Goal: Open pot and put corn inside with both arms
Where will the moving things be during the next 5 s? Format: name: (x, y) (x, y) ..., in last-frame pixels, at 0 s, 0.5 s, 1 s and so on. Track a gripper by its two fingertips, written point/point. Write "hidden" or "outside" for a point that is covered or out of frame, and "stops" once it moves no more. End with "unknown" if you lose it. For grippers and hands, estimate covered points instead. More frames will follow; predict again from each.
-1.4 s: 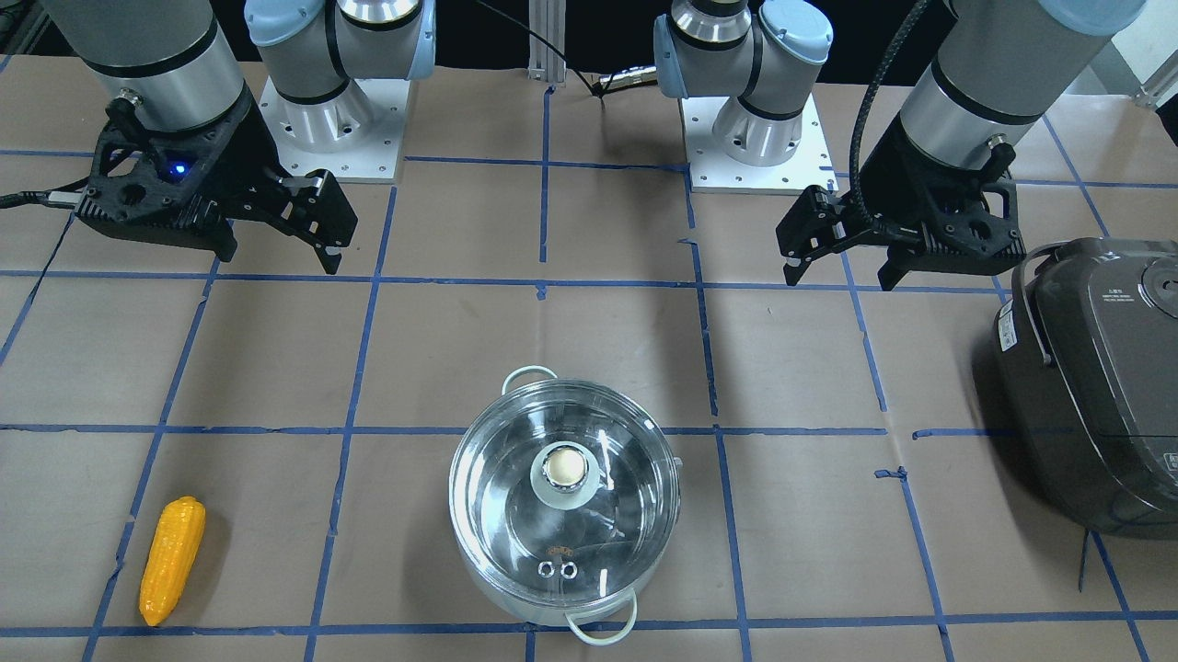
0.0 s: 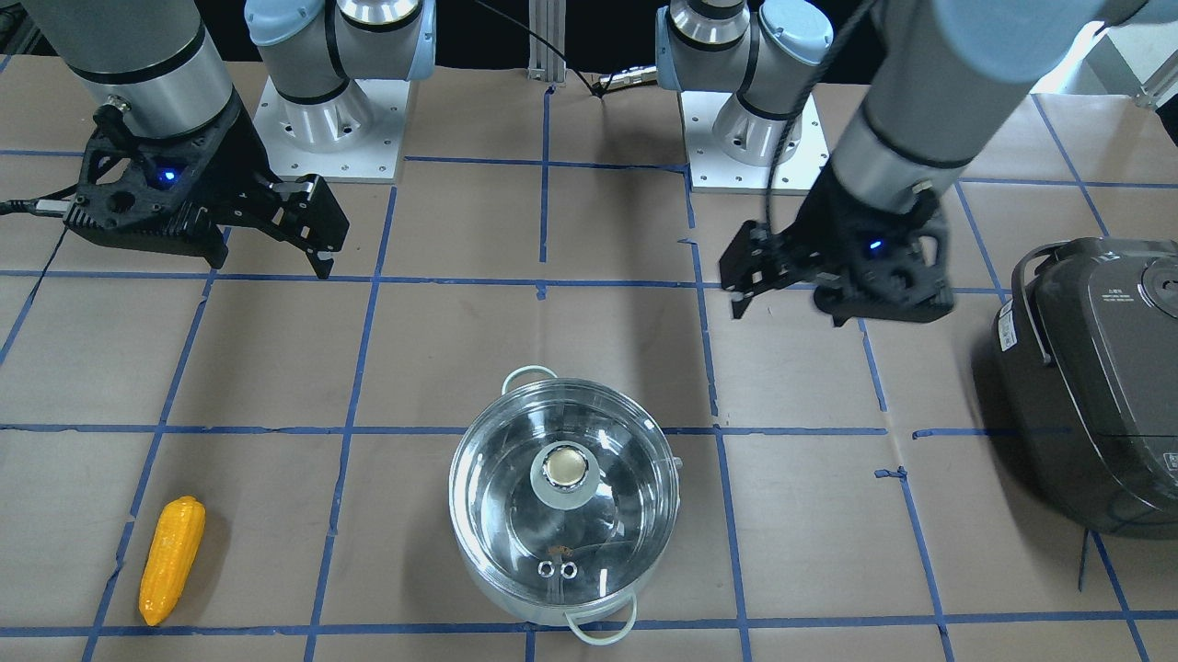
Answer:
glass pot lid: (563, 491) (563, 491) (563, 491) (563, 491) (569, 486) (576, 480) (625, 484) (744, 505) (843, 523) (834, 532) (824, 540)
yellow corn cob: (171, 559) (171, 559) (171, 559) (171, 559) (155, 554) (136, 549) (190, 540) (358, 526) (507, 514) (542, 519) (576, 524)
robot's left gripper: (826, 323)/(736, 316) (703, 415)/(609, 409) (640, 467)/(551, 460) (601, 472)/(515, 465) (593, 471)/(518, 465) (583, 471)/(537, 466) (644, 420)/(592, 414) (812, 448)/(761, 444) (878, 508)/(833, 505) (869, 529)/(829, 525) (852, 529)/(813, 524)
robot's right gripper: (326, 275)/(229, 266) (258, 362)/(156, 365) (177, 506)/(91, 506) (186, 567)/(109, 565) (199, 568)/(130, 566) (178, 566)/(144, 566) (158, 526)/(118, 526) (352, 498)/(310, 498) (536, 510)/(496, 513) (572, 511)/(537, 514) (585, 505)/(532, 510)

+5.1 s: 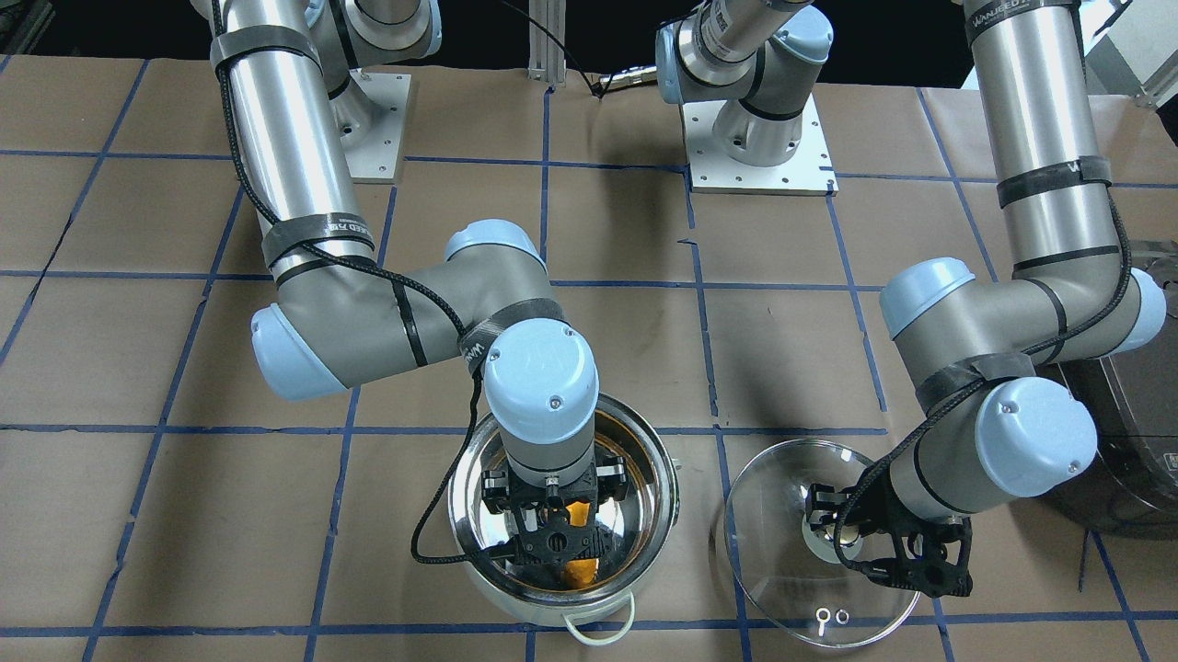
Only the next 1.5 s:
robot's left gripper: (851, 528)/(812, 523) (862, 531)/(800, 523) (899, 492)/(820, 482) (892, 369)/(803, 357)
robot's right gripper: (589, 503)/(529, 509) (569, 453)/(478, 460) (403, 302)/(309, 295) (351, 250)/(269, 241)

